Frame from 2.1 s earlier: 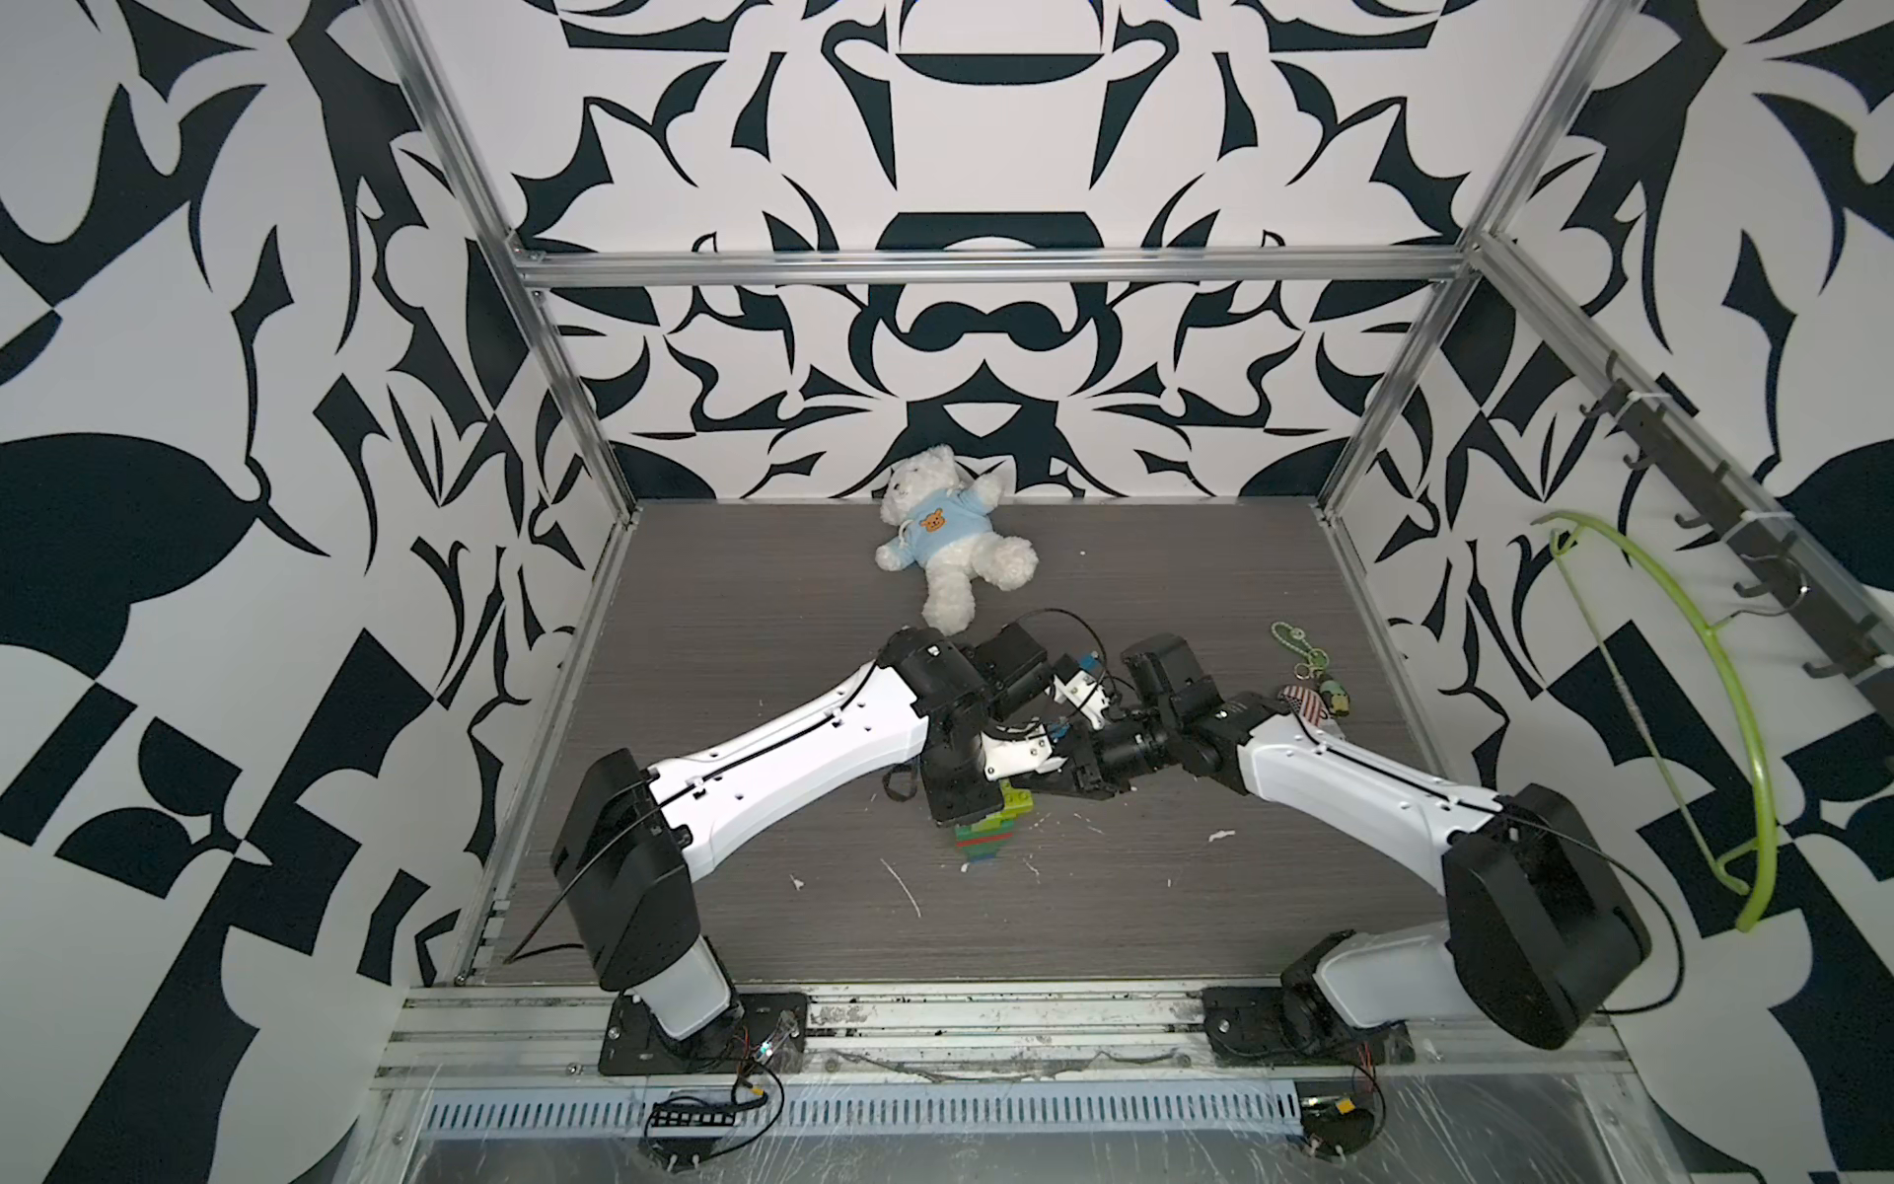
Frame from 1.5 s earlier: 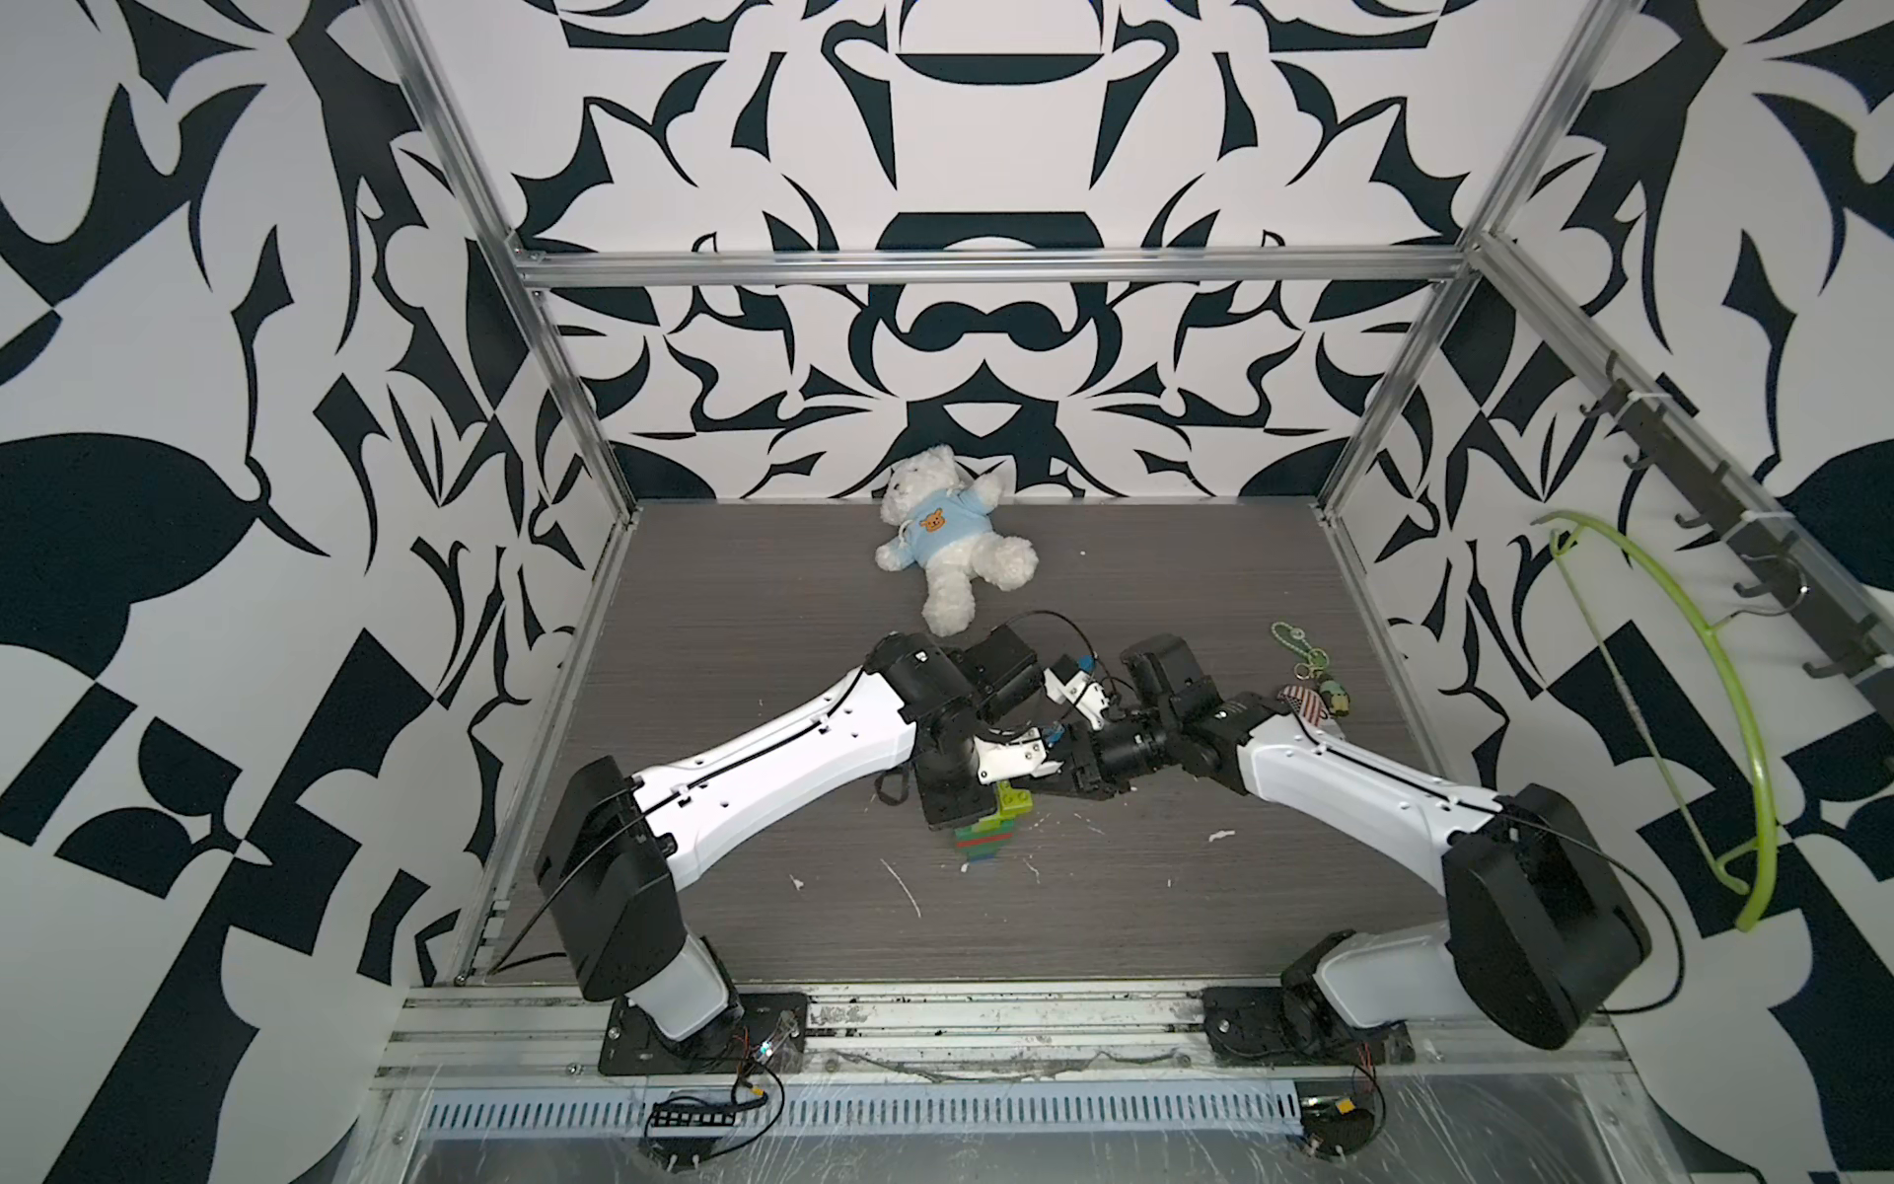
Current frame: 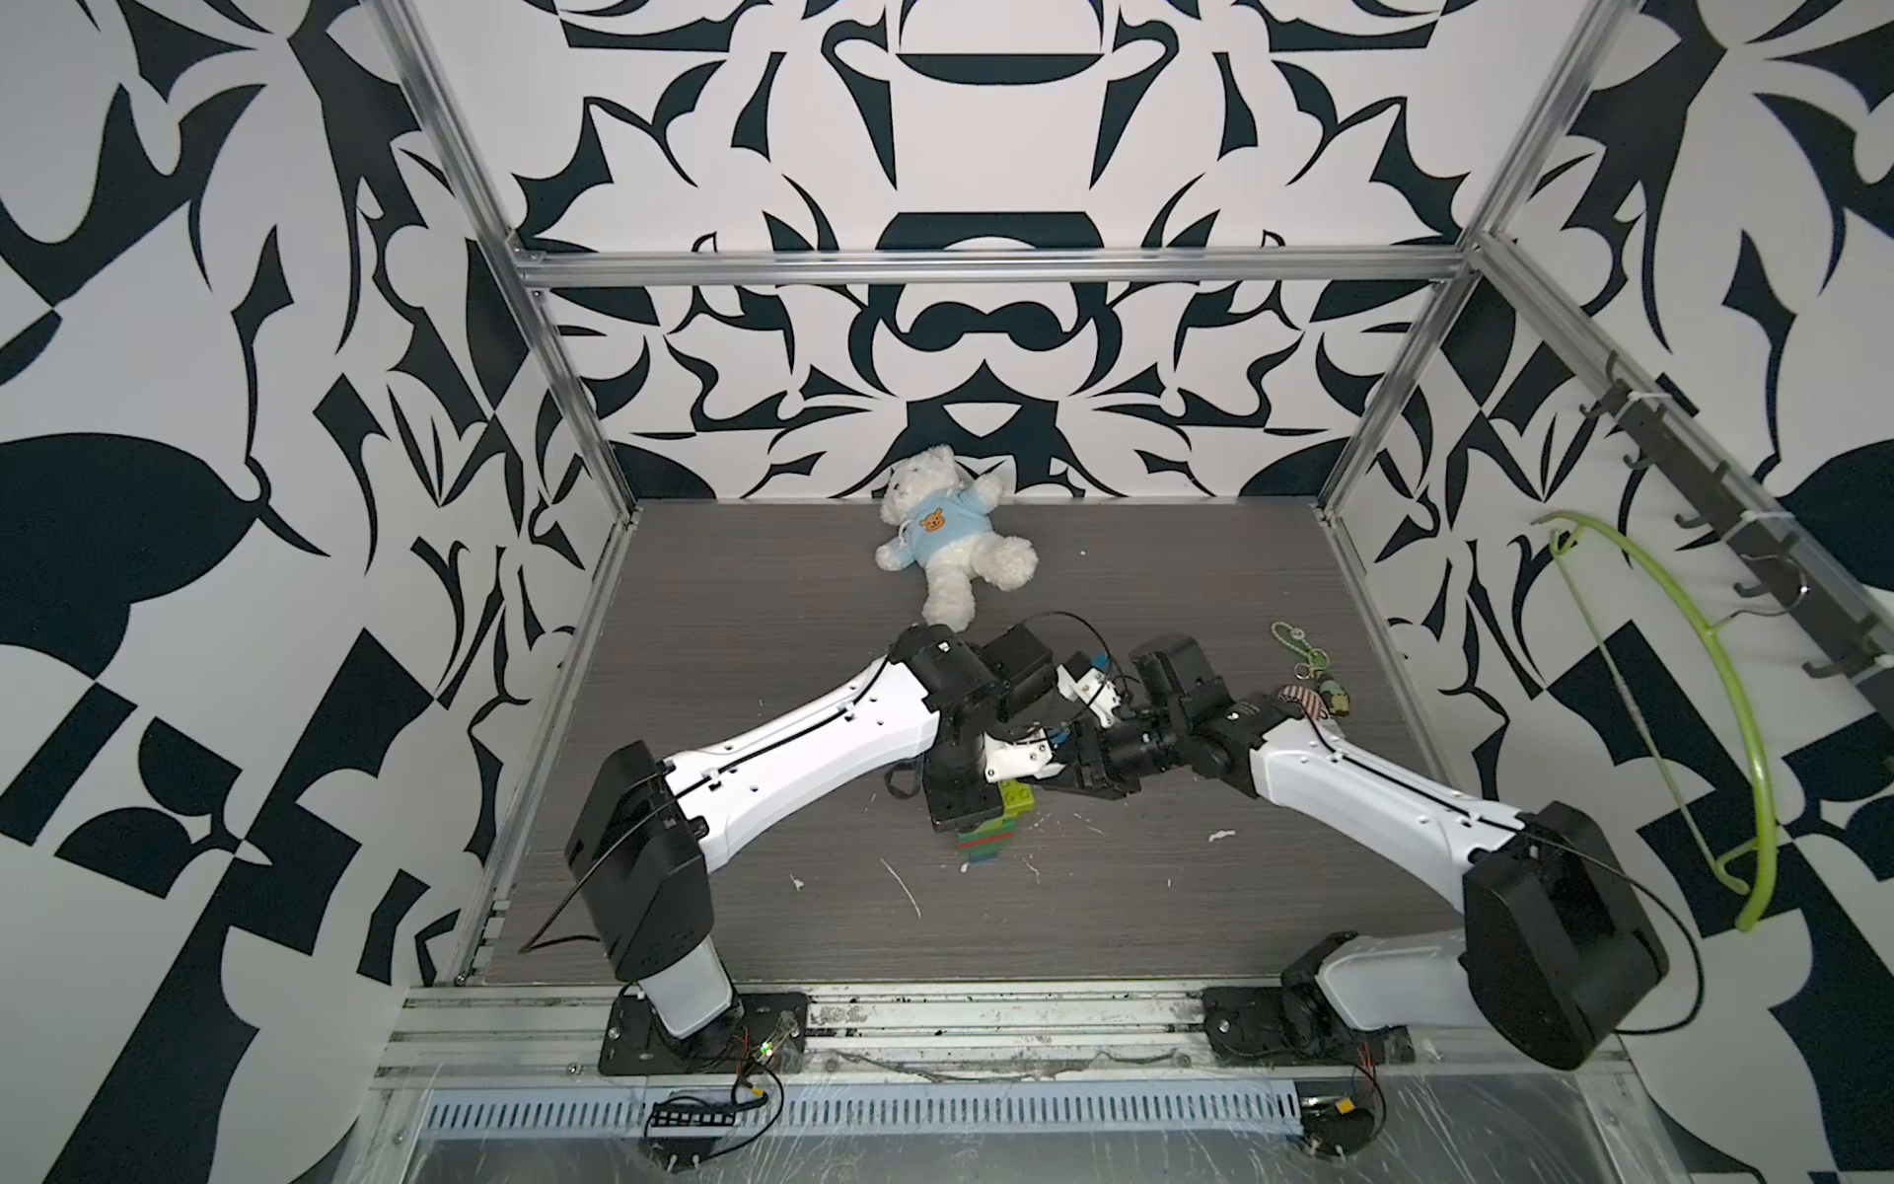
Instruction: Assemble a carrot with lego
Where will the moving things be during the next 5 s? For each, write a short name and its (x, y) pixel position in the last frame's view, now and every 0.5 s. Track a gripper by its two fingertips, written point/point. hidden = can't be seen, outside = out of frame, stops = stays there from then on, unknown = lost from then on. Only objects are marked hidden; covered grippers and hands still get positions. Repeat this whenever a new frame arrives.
multicolored lego carrot: (988, 820) (988, 820) (985, 820) (985, 820) (982, 817) (978, 813) (970, 796) (958, 772) (953, 765) (955, 789) (963, 796)
robot's left gripper: (956, 785)/(967, 828) (975, 766)/(993, 822) (940, 710)/(976, 758) (926, 664)/(966, 707) (922, 659)/(962, 704) (910, 656)/(951, 702) (904, 656)/(947, 701) (886, 652)/(931, 694) (862, 638)/(911, 672) stops
robot's right gripper: (1016, 779)/(1038, 786) (1023, 763)/(1044, 770) (1061, 790)/(1079, 772) (1021, 852)/(1036, 804) (995, 846)/(1008, 800) (980, 840)/(988, 798) (978, 833)/(982, 807) (962, 792)/(969, 775) (953, 771)/(965, 768) (949, 791)/(966, 795) (956, 789)/(978, 798)

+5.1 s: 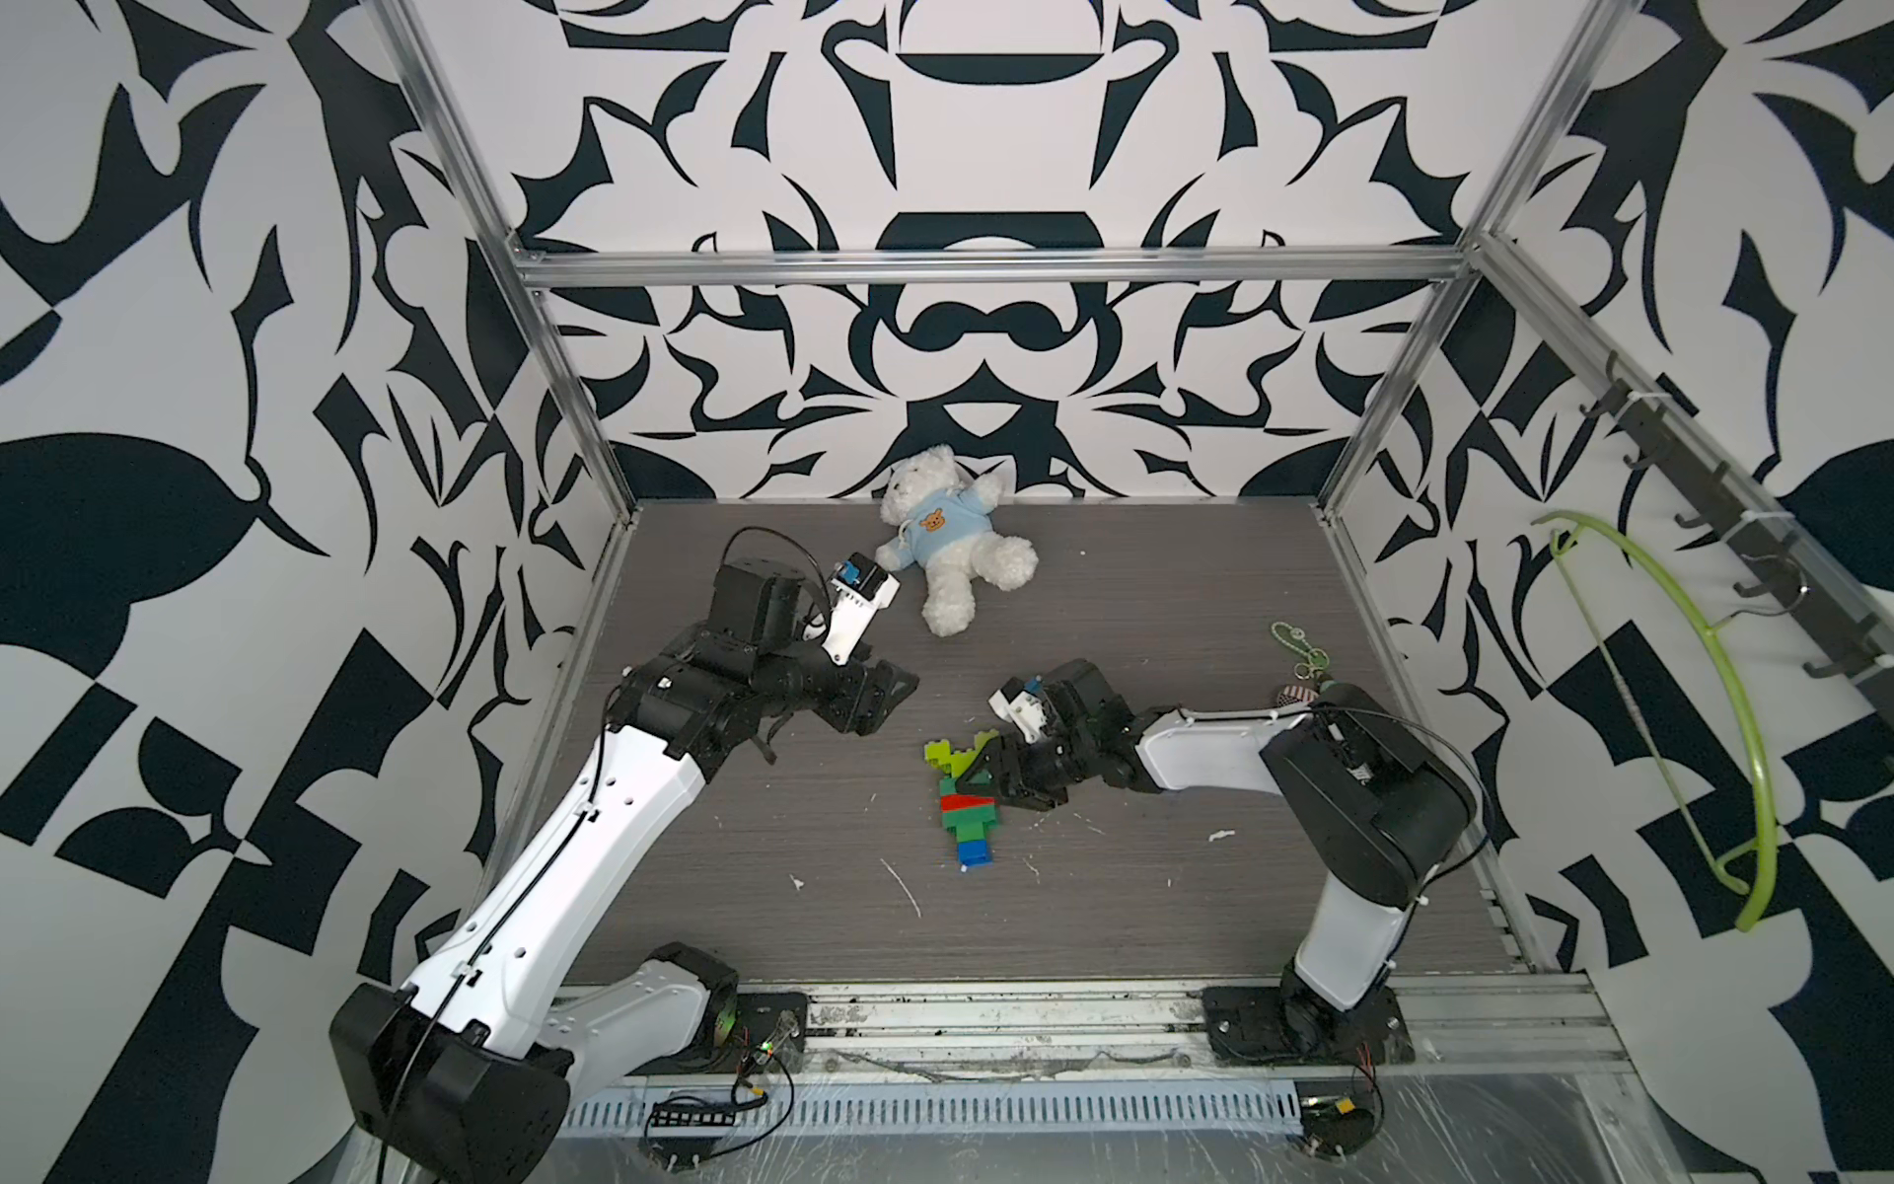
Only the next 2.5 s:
robot's left gripper: (869, 651)/(915, 683) (856, 652)/(907, 679) (720, 660)/(805, 660) (697, 694)/(773, 689) (712, 672)/(784, 668) (714, 673)/(785, 669)
robot's right gripper: (957, 788)/(982, 797) (1002, 775)/(1033, 782) (1133, 654)/(1195, 645) (1190, 692)/(1260, 689) (1211, 683)/(1280, 689) (1206, 678)/(1281, 686)

